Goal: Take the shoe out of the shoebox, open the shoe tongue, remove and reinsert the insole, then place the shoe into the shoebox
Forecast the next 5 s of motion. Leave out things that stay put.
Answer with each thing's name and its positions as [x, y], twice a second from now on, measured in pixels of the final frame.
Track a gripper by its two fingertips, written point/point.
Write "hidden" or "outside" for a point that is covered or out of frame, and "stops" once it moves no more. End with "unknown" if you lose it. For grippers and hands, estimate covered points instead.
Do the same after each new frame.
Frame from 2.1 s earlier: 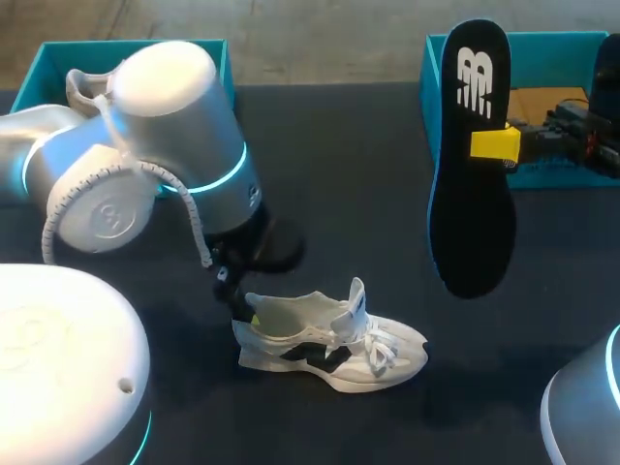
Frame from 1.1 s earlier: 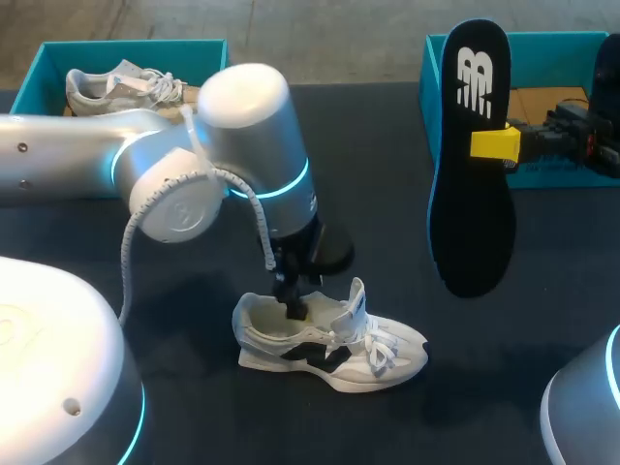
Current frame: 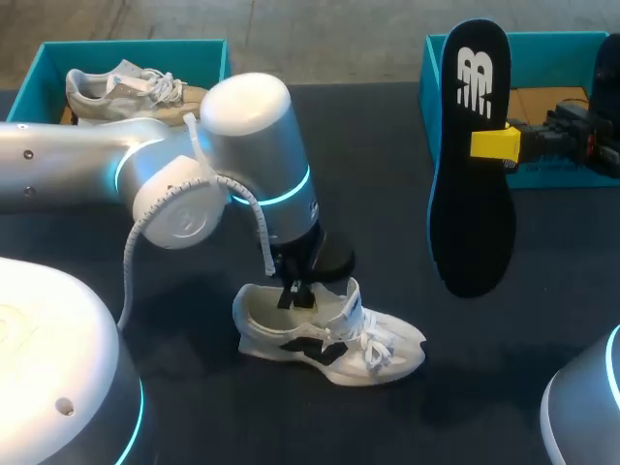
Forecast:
white sneaker: [327, 337] [308, 330] [289, 324] [280, 320] [283, 320] [294, 323] [302, 326] stops
robot's left gripper: [312, 308]/[311, 310] [306, 291]/[305, 293] [293, 286]/[290, 288] [293, 286]/[290, 286] [301, 291]/[299, 291] [313, 297]/[311, 297] [323, 302]/[320, 302] [328, 303]/[325, 303] [348, 296]/[327, 298] [371, 242]/[320, 263] [341, 194]/[295, 229]

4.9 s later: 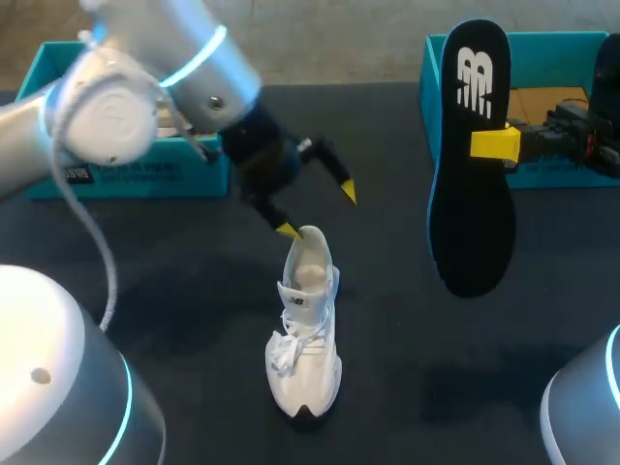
black and blue insole: [473, 163] [473, 163] [473, 163] [473, 163] [476, 159] [472, 141] [448, 121] [426, 133] [417, 137] [392, 133] [377, 124]
robot's left gripper: [348, 199]/[301, 232] [328, 193]/[289, 234] [322, 168]/[296, 209] [312, 145]/[302, 187] [304, 139]/[296, 182] stops
robot's right gripper: [469, 144]/[469, 144] [469, 144]/[469, 144] [469, 144]/[469, 144] [469, 144]/[469, 144] [469, 144]/[469, 144] [472, 114]/[471, 114] [439, 83]/[438, 84] [413, 109]/[413, 109] [407, 105]/[407, 106] [381, 100]/[381, 101] [374, 93]/[374, 94]

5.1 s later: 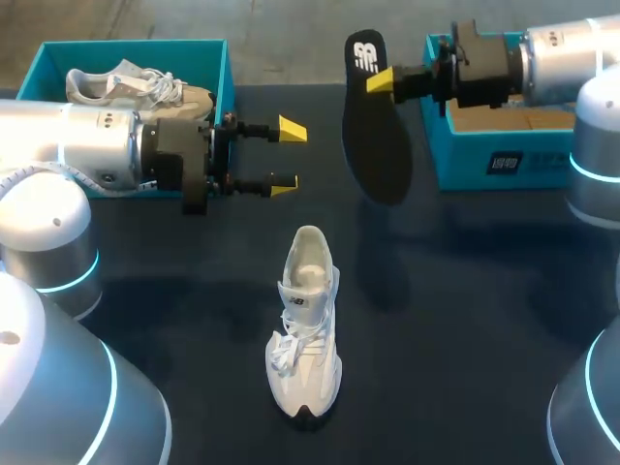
black and blue insole: [375, 122] [366, 116] [366, 116] [366, 116] [366, 116] [366, 116] [366, 116] [367, 113] stops
robot's left gripper: [305, 138]/[297, 181] [304, 135]/[297, 179] [312, 123]/[308, 166] [322, 116]/[320, 155] [338, 109]/[334, 144] [348, 113]/[345, 145] [358, 112]/[356, 147] [363, 110]/[362, 132] [360, 110]/[359, 127] [360, 112]/[359, 123] [361, 115]/[360, 123]

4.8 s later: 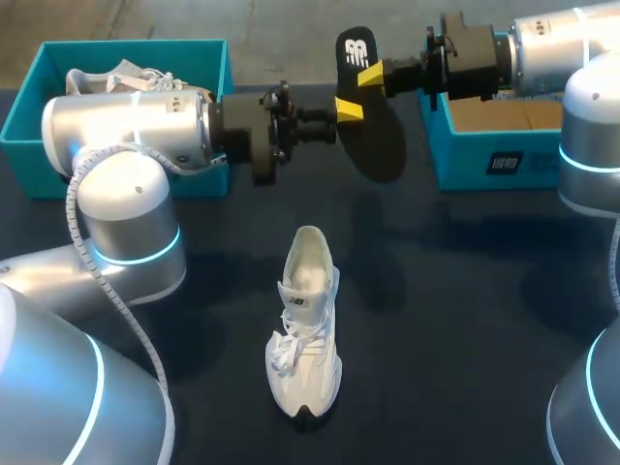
black and blue insole: [368, 108] [369, 108] [368, 109] [356, 120] [325, 144] [289, 169] [282, 167] [272, 162] [264, 158] [263, 159] [269, 170]
robot's left gripper: [361, 114]/[360, 124] [361, 116]/[360, 123] [363, 119]/[363, 122] [351, 124]/[351, 127] [315, 154]/[314, 157] [275, 167]/[275, 171] [274, 164]/[274, 168] [262, 151]/[262, 155] [254, 150]/[254, 153] [252, 142]/[251, 143] [256, 145]/[255, 144]
robot's right gripper: [358, 83]/[359, 84] [358, 83]/[359, 84] [359, 80]/[359, 83] [367, 69]/[373, 100] [390, 85]/[396, 121] stops

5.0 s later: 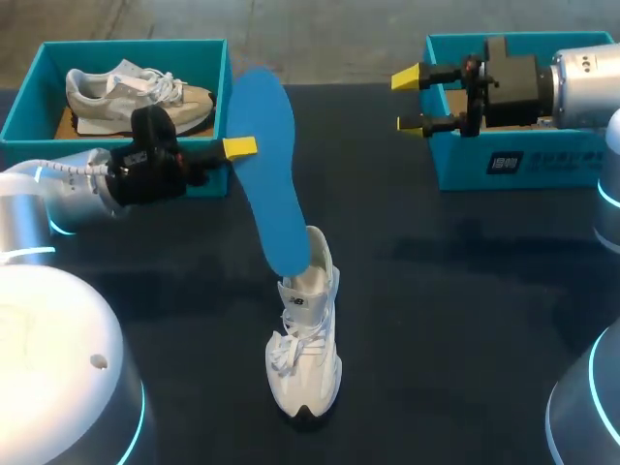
black and blue insole: [269, 170] [273, 179] [287, 188] [298, 193] stops
robot's left gripper: [256, 145]/[255, 144] [263, 152]/[262, 149] [273, 158]/[273, 155] [290, 165]/[290, 162] stops
robot's right gripper: [392, 86]/[397, 122] [392, 86]/[397, 122] [392, 86]/[397, 122] [392, 86]/[397, 122] [388, 52]/[409, 88] [356, 26]/[400, 57] [294, 35]/[355, 52] [248, 69]/[316, 70] [218, 78]/[286, 76] [243, 83]/[311, 89] [273, 84]/[338, 98]

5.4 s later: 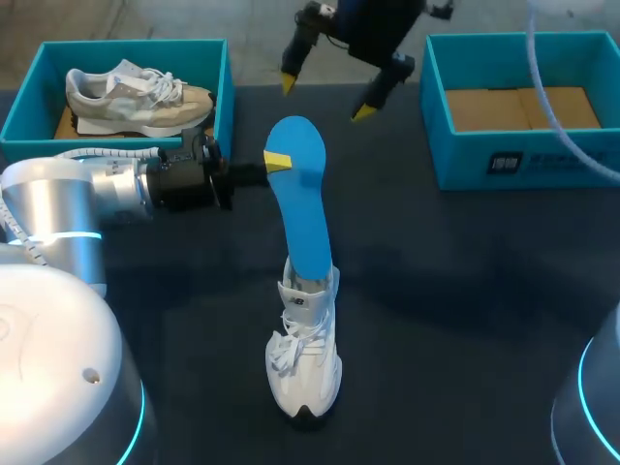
black and blue insole: [300, 194] [300, 194] [300, 194] [300, 194] [298, 179] [287, 139] [270, 110] [259, 108] [266, 117] [268, 122] [269, 126]
robot's left gripper: [290, 165]/[290, 162] [290, 165]/[290, 162] [290, 165]/[290, 162] [290, 165]/[290, 162] [290, 164]/[290, 161] [278, 110]/[277, 109] [255, 100]/[255, 101] [249, 110]/[249, 113] [258, 118]/[258, 122] [260, 124]/[260, 128] [260, 125]/[260, 128]
robot's right gripper: [289, 91]/[349, 113] [300, 103]/[349, 132] [310, 105]/[344, 141] [328, 111]/[344, 155] [332, 116]/[343, 165] stops

